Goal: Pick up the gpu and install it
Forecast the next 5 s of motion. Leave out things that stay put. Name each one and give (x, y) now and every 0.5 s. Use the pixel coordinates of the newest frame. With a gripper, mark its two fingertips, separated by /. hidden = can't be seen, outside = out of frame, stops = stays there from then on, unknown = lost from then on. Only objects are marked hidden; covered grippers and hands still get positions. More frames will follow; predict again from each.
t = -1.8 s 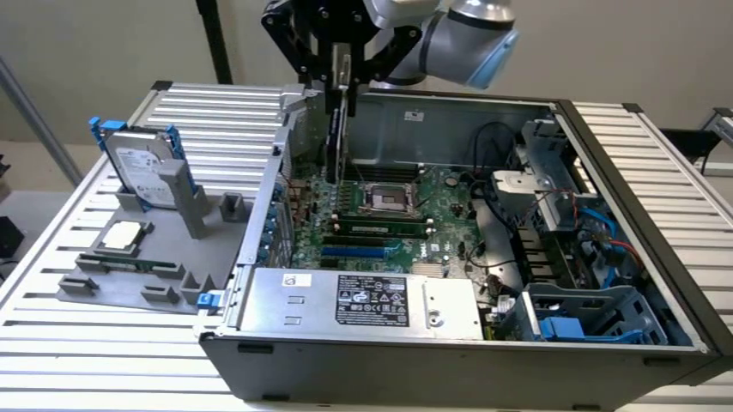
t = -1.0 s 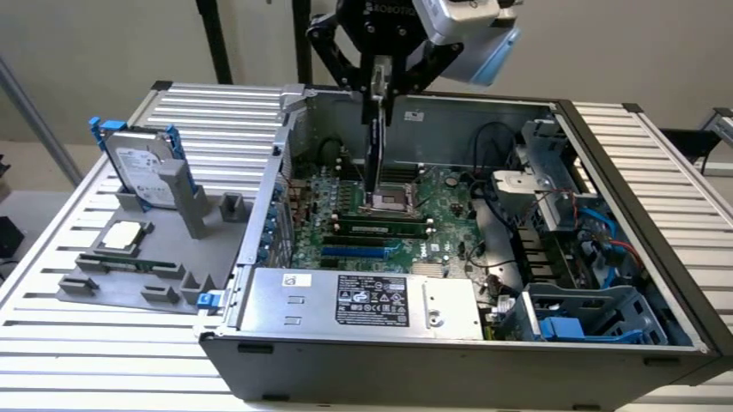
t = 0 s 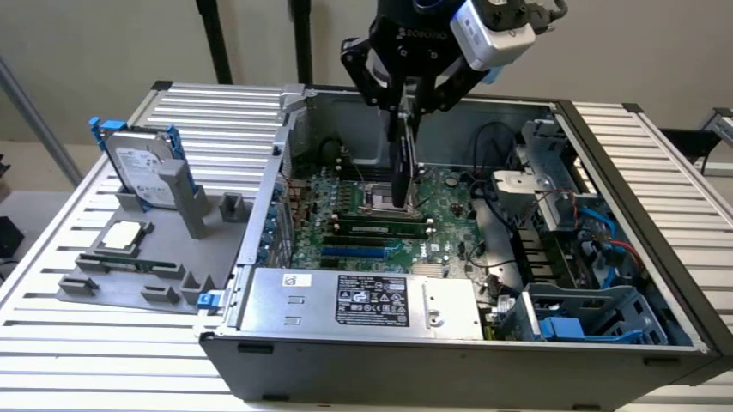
graphics card with black cooler: (403, 159) (412, 165) (420, 169) (424, 172) stops
gripper: (408, 136)/(392, 136) (418, 144)/(403, 144) (428, 150)/(412, 150) stops

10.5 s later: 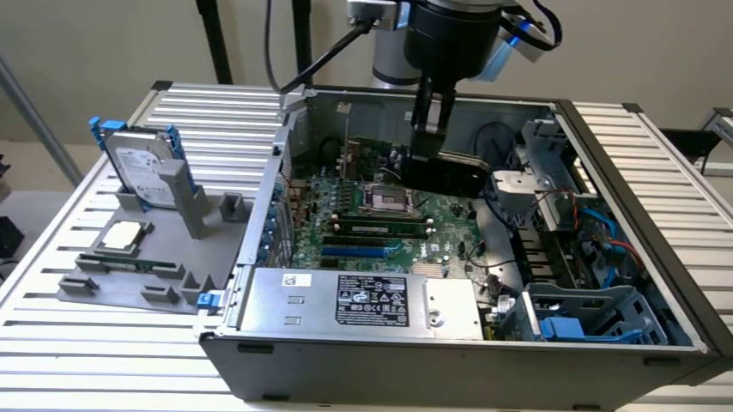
graphics card with black cooler: (416, 167) (414, 170) (407, 174) (396, 179) (386, 185) (375, 191) (366, 198) (361, 206) (358, 214) (358, 218) (356, 221)
gripper: (417, 159)/(416, 168) (414, 162)/(414, 172) (410, 165)/(411, 175) (397, 171)/(397, 180) (386, 177)/(386, 187) (376, 185)/(376, 195) (368, 192)/(367, 202) (363, 199)/(363, 209) (361, 206)/(360, 216) (360, 211)/(360, 221) (359, 214)/(359, 224)

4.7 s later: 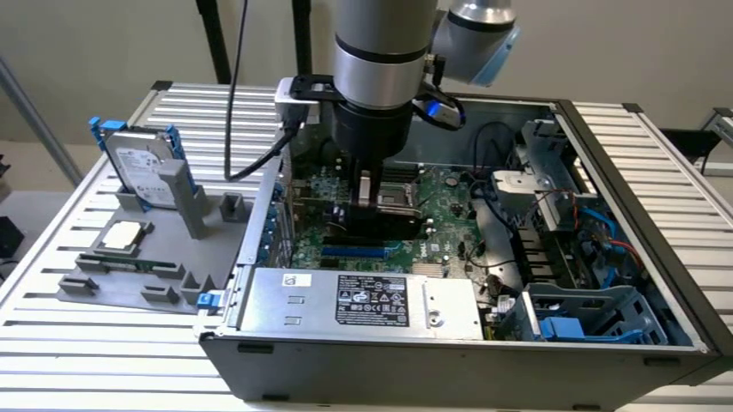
graphics card with black cooler: (356, 220) (355, 222) (353, 224) (352, 225) (350, 227) (348, 228) stops
gripper: (360, 213)/(359, 223) (359, 215)/(358, 225) (358, 216)/(357, 227) (356, 218)/(356, 229) (354, 221)/(353, 231) stops

